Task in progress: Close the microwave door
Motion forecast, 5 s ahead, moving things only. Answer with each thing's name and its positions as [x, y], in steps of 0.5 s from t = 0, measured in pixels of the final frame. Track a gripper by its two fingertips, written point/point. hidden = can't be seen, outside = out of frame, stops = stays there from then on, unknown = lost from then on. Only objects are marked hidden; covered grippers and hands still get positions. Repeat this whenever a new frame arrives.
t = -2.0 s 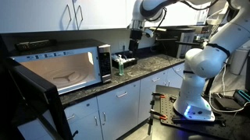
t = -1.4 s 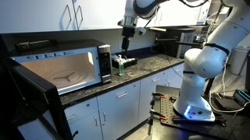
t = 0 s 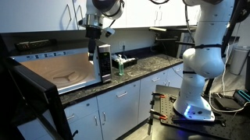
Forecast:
microwave door: [39, 100] [39, 100] [39, 100] [39, 100] [39, 100] [39, 100] [39, 100] [39, 100] [39, 100] [43, 100] [51, 94]
gripper: [91, 59]/[91, 61] [72, 58]/[72, 59] [63, 57]/[65, 58] [62, 59]/[61, 61] [52, 61]/[47, 68] [45, 57]/[46, 64] [17, 44]/[17, 45] outside [1, 75]/[1, 75] [20, 86]/[20, 86] [45, 85]/[46, 85]

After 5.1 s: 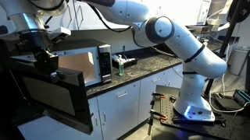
microwave door: [54, 92] [56, 88] [58, 84] [59, 81] [59, 81] [60, 80] [60, 79] [60, 78] [60, 77] stops
gripper: [54, 83]/[54, 83] [76, 78]/[76, 78] [81, 73]/[81, 73] [81, 69]/[81, 69] [81, 66]/[81, 66] [81, 65]/[81, 66] [80, 63]/[80, 63] [79, 59]/[79, 59] [79, 58]/[79, 58] [81, 55]/[81, 55] [84, 53]/[84, 54]

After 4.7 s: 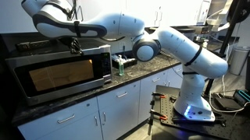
gripper: [83, 54]/[83, 54] [84, 53]/[84, 53] [86, 53]/[86, 53] [86, 53]/[86, 53] [86, 53]/[86, 53] [86, 53]/[86, 53] [87, 52]/[87, 52] [87, 52]/[87, 52] [87, 52]/[87, 52] [81, 55]/[81, 55] [77, 58]/[77, 58]

